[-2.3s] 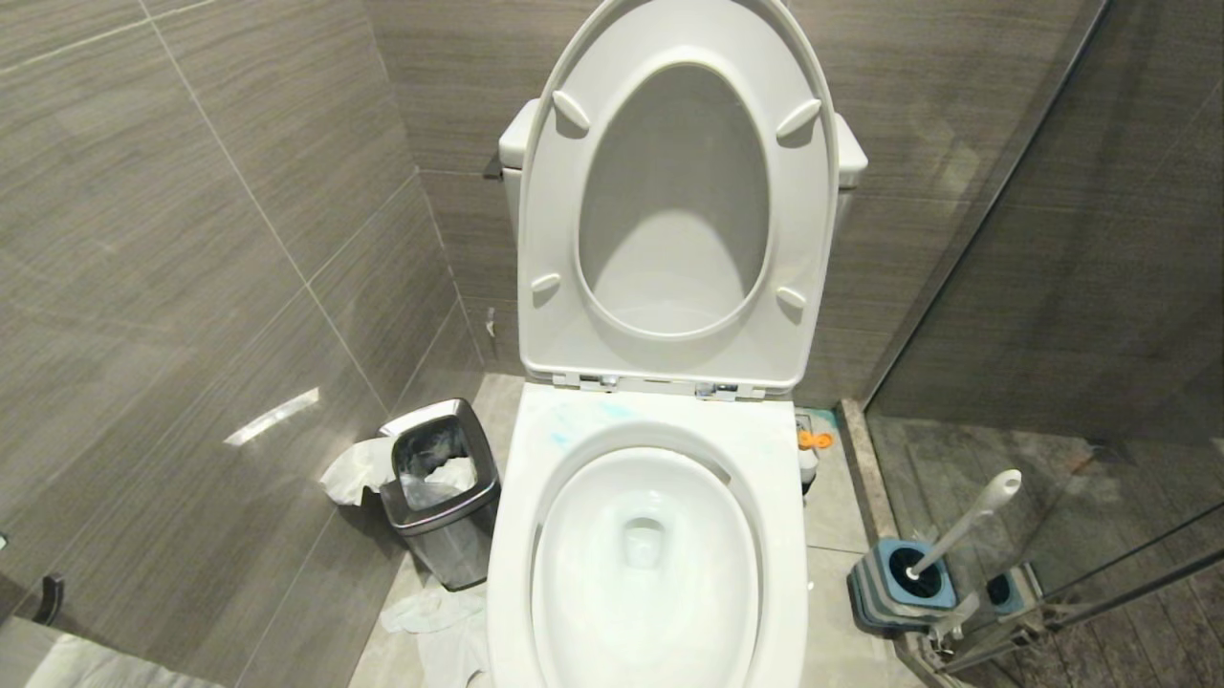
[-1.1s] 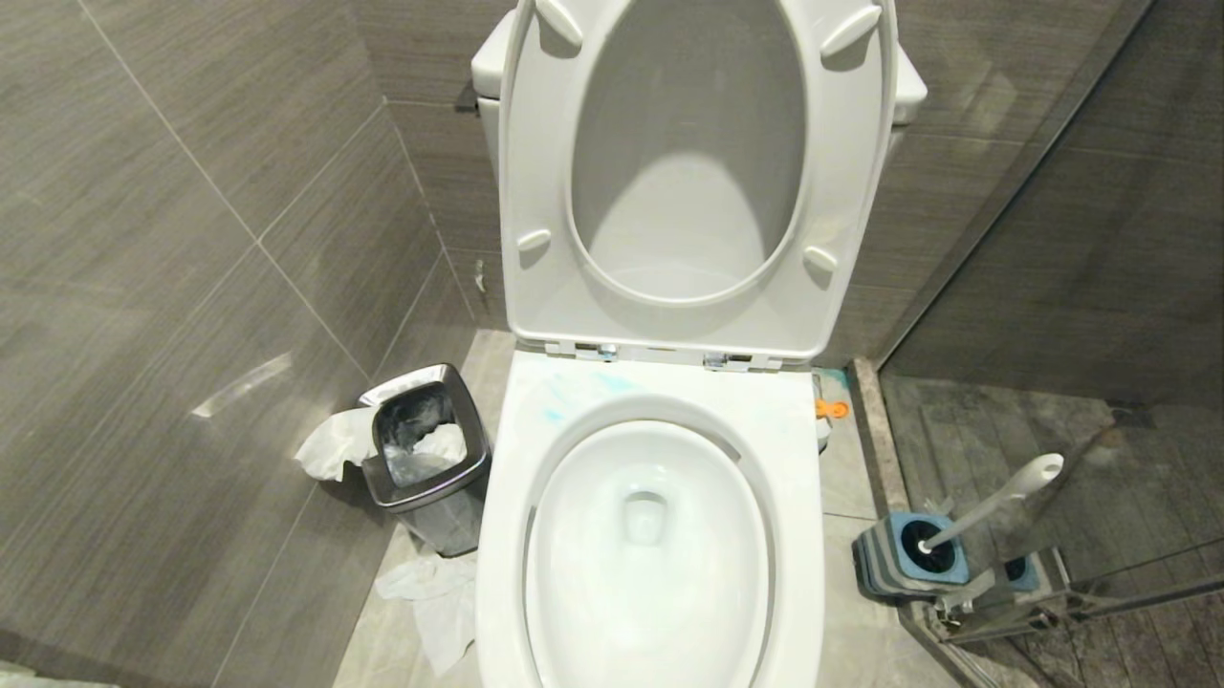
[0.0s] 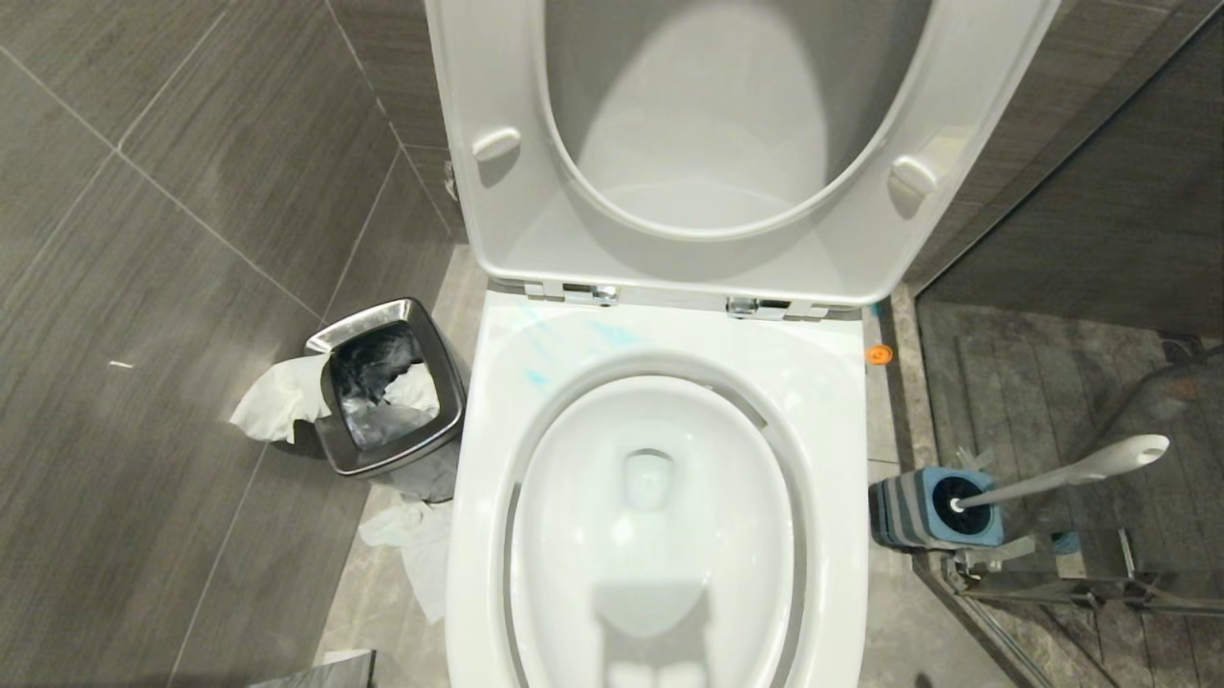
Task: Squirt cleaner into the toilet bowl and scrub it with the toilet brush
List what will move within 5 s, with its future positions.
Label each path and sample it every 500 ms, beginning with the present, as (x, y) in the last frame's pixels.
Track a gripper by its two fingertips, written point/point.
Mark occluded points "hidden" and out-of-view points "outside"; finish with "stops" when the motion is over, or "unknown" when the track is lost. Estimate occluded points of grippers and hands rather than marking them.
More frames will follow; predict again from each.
white cleaner bottle with orange cap: (818, 392) (843, 371) (865, 354) hidden hidden hidden hidden hidden hidden hidden hidden
robot's right gripper: outside outside outside outside outside (1163, 604)/(1165, 604) (1093, 478)/(1095, 478) (1075, 492)/(1077, 492) (1075, 526)/(1076, 526) (1084, 511)/(1086, 510) (1069, 470)/(1071, 470)

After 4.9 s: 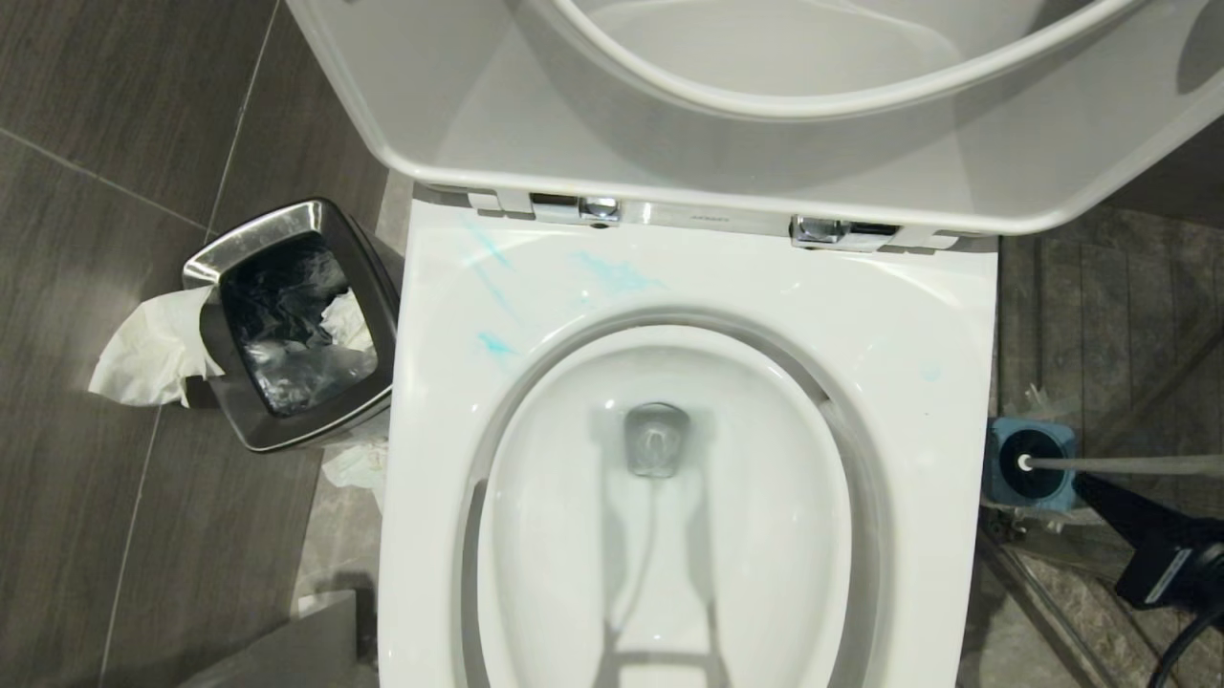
robot's right gripper: (1077, 487)/(1079, 487) (1020, 488)/(1021, 488) (981, 476)/(983, 476) (981, 479)/(983, 479) (967, 477)/(968, 477) (938, 450)/(940, 449) (923, 440)/(963, 434) (909, 411)/(958, 393) (893, 387)/(944, 361) (880, 379)/(931, 353) (878, 354)/(930, 329)

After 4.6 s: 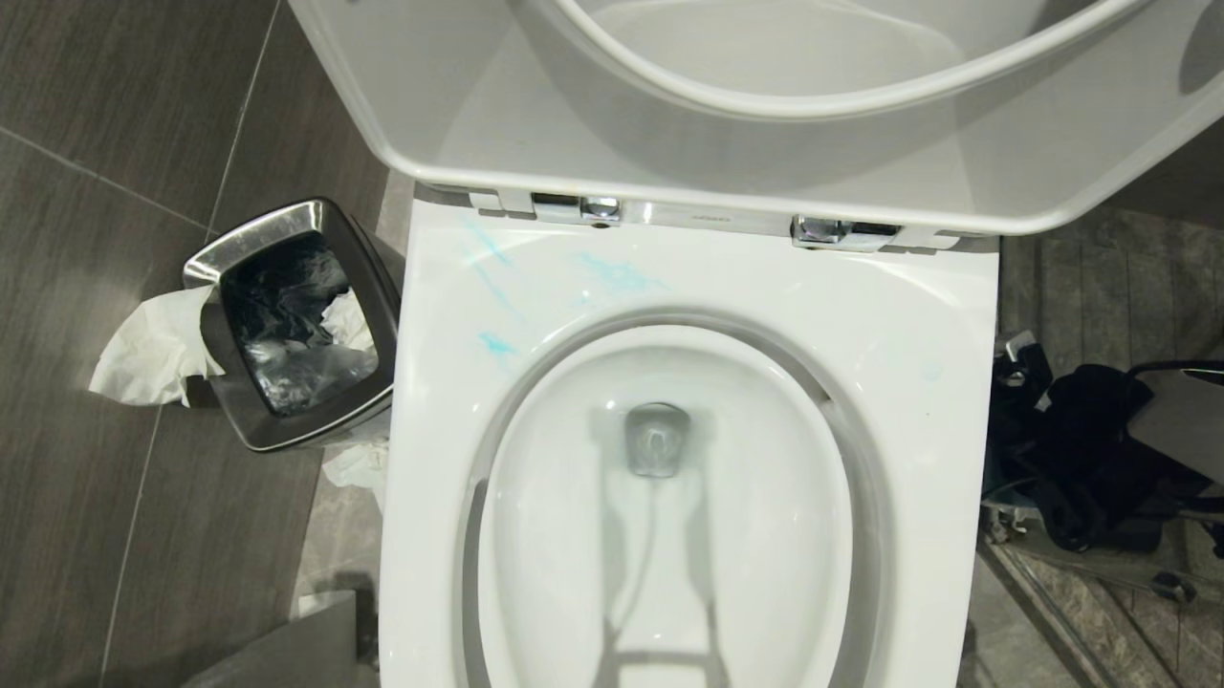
white cleaner bottle with orange cap: hidden hidden hidden hidden hidden hidden hidden hidden (913, 319) (936, 303) (978, 283)
robot's right gripper: (879, 376)/(931, 350) (878, 344)/(931, 318) (863, 324)/(915, 298) (849, 325)/(899, 298) (845, 317)/(899, 292) (843, 303)/(897, 276) (846, 298)/(882, 281) (851, 292)/(879, 279) (860, 290)/(888, 277) (882, 269)/(913, 256) (909, 258)/(945, 245)

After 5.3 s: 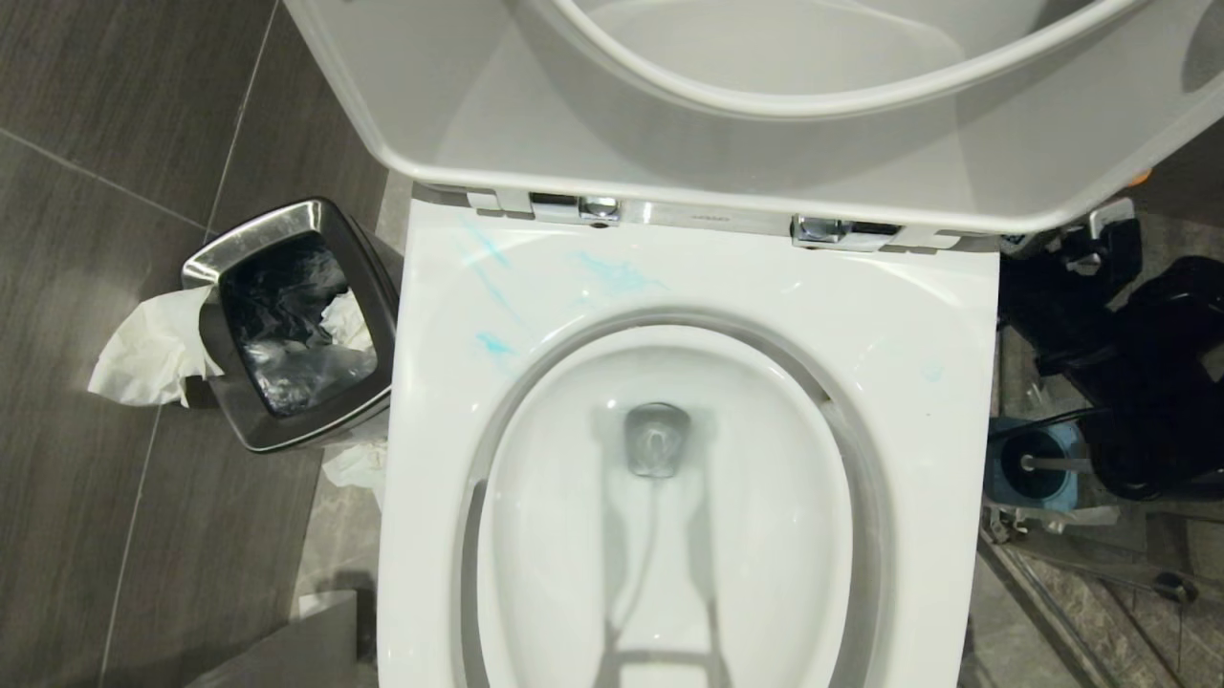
white cleaner bottle with orange cap: (1006, 273) (1071, 257) (1128, 261) (1201, 293) (1222, 313) (1222, 342) (1222, 361) (1222, 372) (1222, 387) (1222, 404) (1222, 415)
robot's right gripper: (940, 235)/(981, 223) (1018, 212)/(1072, 200) (1130, 220)/(1196, 212) outside outside outside outside outside outside outside outside

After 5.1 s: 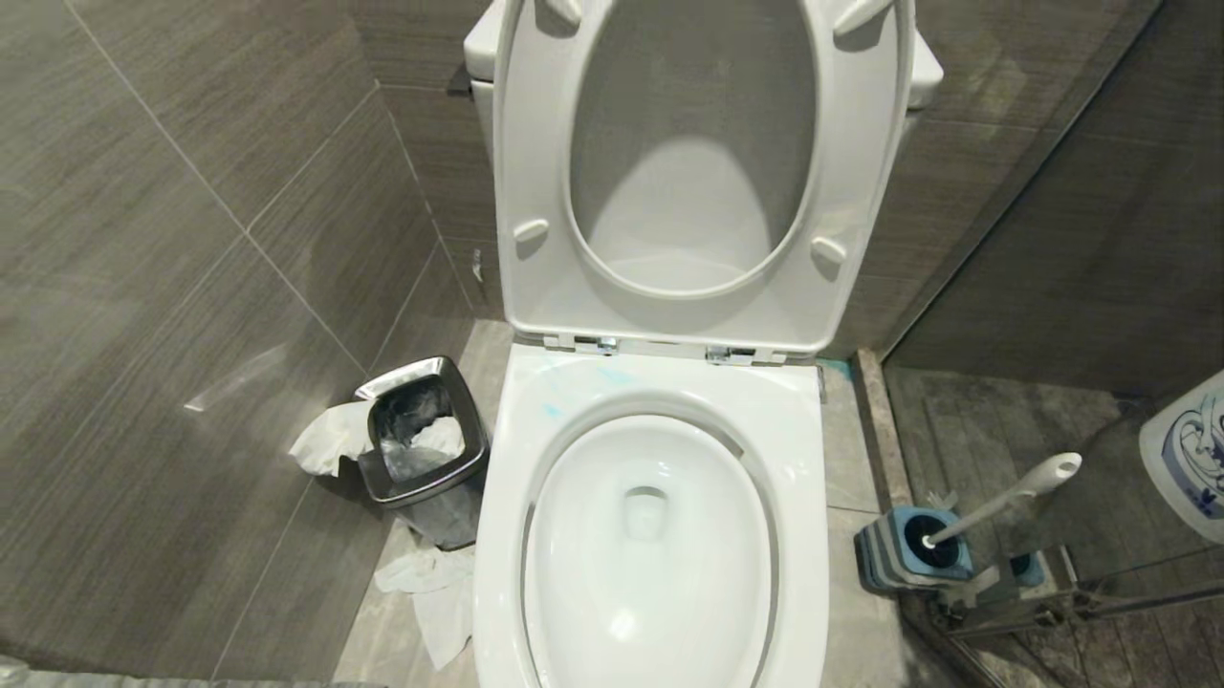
white cleaner bottle with orange cap: (1222, 417) (1222, 436) (1190, 449) (1129, 388) (1001, 396) (932, 413) (873, 431) (843, 437) (829, 430) (820, 416) (836, 390)
robot's right gripper: outside outside outside (1095, 355)/(1166, 353) (945, 382)/(1008, 369) (869, 419)/(924, 400) (836, 413)/(886, 390) (825, 428)/(860, 391) (828, 435)/(851, 391) (822, 422)/(830, 376) (830, 405)/(826, 359)

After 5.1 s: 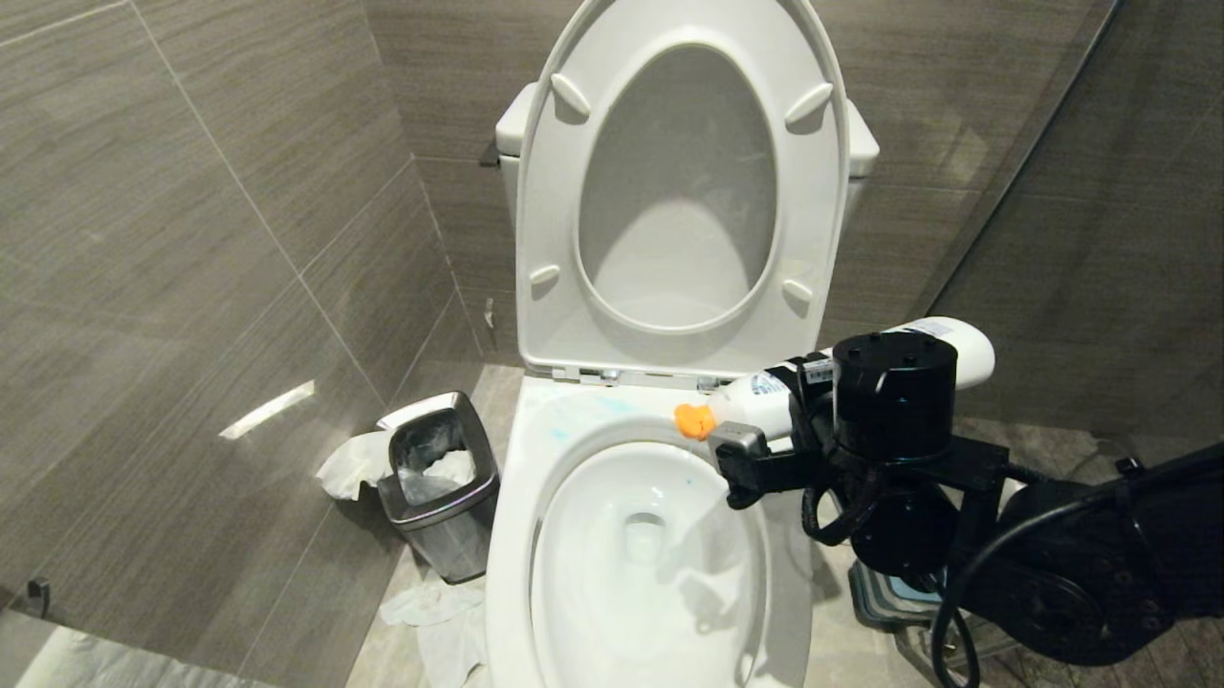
white cleaner bottle with orange cap: (841, 382) (812, 377) (803, 383) (799, 391) (801, 394) (799, 392) (819, 393) (882, 387) (947, 382) (986, 372) (989, 354)
robot's right gripper: (823, 400)/(817, 355) (798, 396)/(789, 352) (781, 395)/(779, 351) (775, 403)/(780, 359) (774, 397)/(792, 354) (782, 389)/(810, 346) (756, 384)/(803, 360) (828, 375)/(878, 364) (908, 375)/(961, 366) (945, 372)/(998, 367) (954, 338)/(1005, 341)

